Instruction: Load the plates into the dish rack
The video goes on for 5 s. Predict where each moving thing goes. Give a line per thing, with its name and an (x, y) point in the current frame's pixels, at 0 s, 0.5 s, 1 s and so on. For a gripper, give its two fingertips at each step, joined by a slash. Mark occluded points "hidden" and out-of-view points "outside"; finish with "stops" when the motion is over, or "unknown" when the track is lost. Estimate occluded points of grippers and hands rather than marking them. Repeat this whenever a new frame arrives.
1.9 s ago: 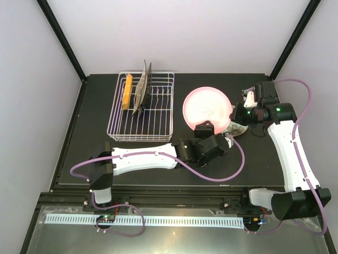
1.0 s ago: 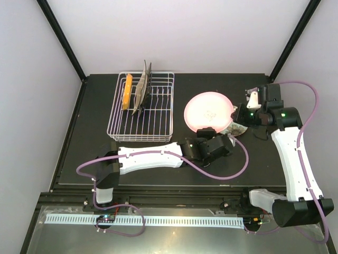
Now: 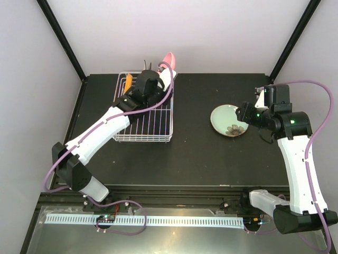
pink round plate: (167, 70) (170, 81) (161, 77) (161, 78) (162, 80) (162, 84) (161, 84) (160, 83) (159, 83) (157, 84) (157, 86)
robot's left gripper: (170, 84)/(172, 86) (171, 94)/(173, 95) (164, 87)/(167, 87) (165, 84)/(167, 85) (165, 91)/(167, 92) (166, 93)/(168, 95) (163, 90)/(166, 91) (162, 92)/(165, 93) (159, 91)/(164, 93) (157, 92)/(165, 95) (154, 96)/(163, 100)
robot's right gripper: (237, 111)/(248, 116) (236, 116)/(248, 120) (236, 119)/(248, 123) (235, 120)/(247, 125) (234, 121)/(246, 125) (235, 121)/(247, 125) (236, 123)/(248, 126) (236, 123)/(248, 127) (236, 124)/(248, 128) stops

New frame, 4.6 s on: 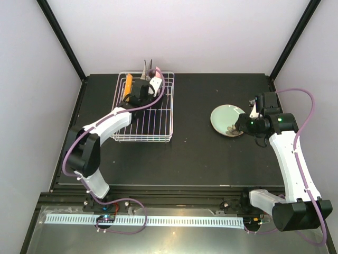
pink round plate: (157, 85) (157, 86) (157, 86) (156, 88) (155, 89) stops
robot's left gripper: (156, 92)/(165, 96) (154, 97)/(163, 101) (153, 98)/(160, 101) (156, 96)/(157, 96) (151, 98)/(155, 100) (148, 90)/(156, 93) (159, 100)/(170, 108) (165, 109)/(178, 120) (159, 107)/(173, 119) (153, 109)/(168, 121) (150, 105)/(167, 118)
robot's right gripper: (236, 125)/(248, 129) (235, 126)/(246, 130) (235, 128)/(246, 132) (235, 129)/(246, 133) (235, 130)/(246, 134) (235, 129)/(246, 133) (236, 141)/(246, 147) (231, 148)/(238, 156) (235, 142)/(239, 150) (236, 133)/(238, 142) (235, 127)/(236, 134)

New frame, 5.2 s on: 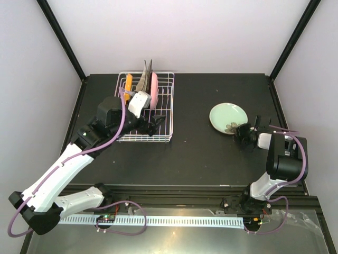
pink round plate: (154, 91) (154, 91) (154, 91) (154, 91) (154, 91) (155, 91) (159, 87) stops
green plate with flower: (228, 119) (231, 112) (205, 88) (182, 75) (178, 72) (180, 78) (181, 78) (179, 71) (175, 73) (172, 74) (169, 77)
white wire dish rack: (142, 107) (142, 107) (142, 107) (142, 107) (142, 107) (143, 107) (152, 104) stops
orange plate: (127, 92) (127, 92) (127, 92) (127, 92) (127, 92) (128, 92) (133, 91) stops
beige square plate: (140, 88) (140, 88) (140, 88) (140, 88) (140, 88) (141, 88) (145, 86) stops
dark square plate: (147, 87) (147, 87) (147, 87) (147, 87) (147, 87) (147, 86) (151, 83) stops
robot's left gripper: (148, 105)/(165, 117) (136, 103)/(156, 114) (105, 103)/(127, 103) (97, 120)/(105, 118) (100, 130)/(100, 130) (107, 133)/(107, 133) (125, 137)/(125, 137) (123, 127)/(129, 125) (118, 122)/(126, 119) (113, 123)/(122, 120) (112, 123)/(120, 120)
robot's right gripper: (235, 131)/(235, 132) (239, 121)/(239, 121) (220, 93)/(221, 94) (196, 79)/(197, 79) (191, 75)/(191, 75) (192, 80)/(192, 80) (193, 80)/(194, 80) (190, 74)/(191, 74) (186, 74)/(186, 74) (181, 78)/(181, 78) (178, 82)/(178, 82)

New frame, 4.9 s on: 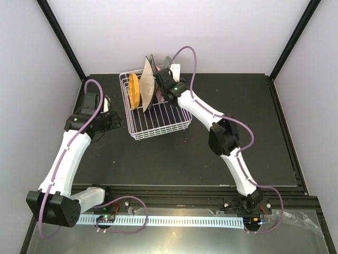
pink round plate: (161, 85) (161, 85) (161, 85) (161, 85) (161, 85) (161, 85) (161, 85) (161, 85) (163, 84) (169, 83) (175, 82)
green plate with flower: (170, 75) (169, 81) (168, 82) (166, 82) (169, 83) (170, 83) (170, 83) (170, 83) (173, 82) (180, 81) (186, 80)
white wire dish rack: (155, 103) (155, 103) (155, 103) (155, 103) (155, 103) (155, 103) (155, 103) (155, 103) (157, 102) (162, 99) (170, 98)
orange plate: (134, 91) (134, 91) (134, 91) (134, 91) (134, 91) (134, 91) (134, 91) (134, 91) (137, 90) (143, 87) (149, 86)
beige square plate: (147, 85) (147, 85) (147, 85) (147, 85) (147, 85) (147, 85) (147, 85) (147, 85) (150, 84) (156, 81) (162, 80)
dark square plate: (153, 82) (153, 82) (153, 82) (153, 82) (153, 82) (153, 82) (153, 82) (153, 82) (156, 81) (162, 79) (169, 78)
robot's left gripper: (112, 123)/(121, 120) (111, 123)/(119, 120) (112, 124)/(119, 122) (112, 125)/(119, 122) (113, 125)/(120, 122) (115, 124)/(123, 121) (112, 122)/(116, 121) (118, 106)/(118, 106) (127, 98)/(127, 98) (140, 94)/(141, 94) (119, 91)/(126, 88)
robot's right gripper: (178, 82)/(178, 82) (177, 85)/(177, 85) (175, 91)/(175, 91) (173, 89)/(174, 89) (169, 100)/(175, 99) (175, 95)/(183, 95) (210, 98)/(210, 98) (198, 113)/(198, 113) (191, 121)/(191, 121) (191, 134)/(191, 134) (203, 126)/(211, 127)

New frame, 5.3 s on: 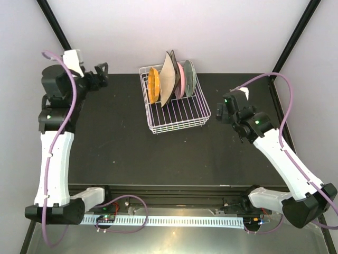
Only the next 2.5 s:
robot's left gripper: (85, 69)/(107, 65) (97, 129)/(116, 126) (98, 125)/(117, 123) (101, 116)/(120, 116) (102, 116)/(121, 116) (104, 115)/(123, 116)
robot's right gripper: (221, 108)/(245, 110) (228, 116)/(252, 118) (230, 121)/(252, 121) (239, 117)/(259, 120) (236, 115)/(256, 118) (235, 115)/(255, 117)

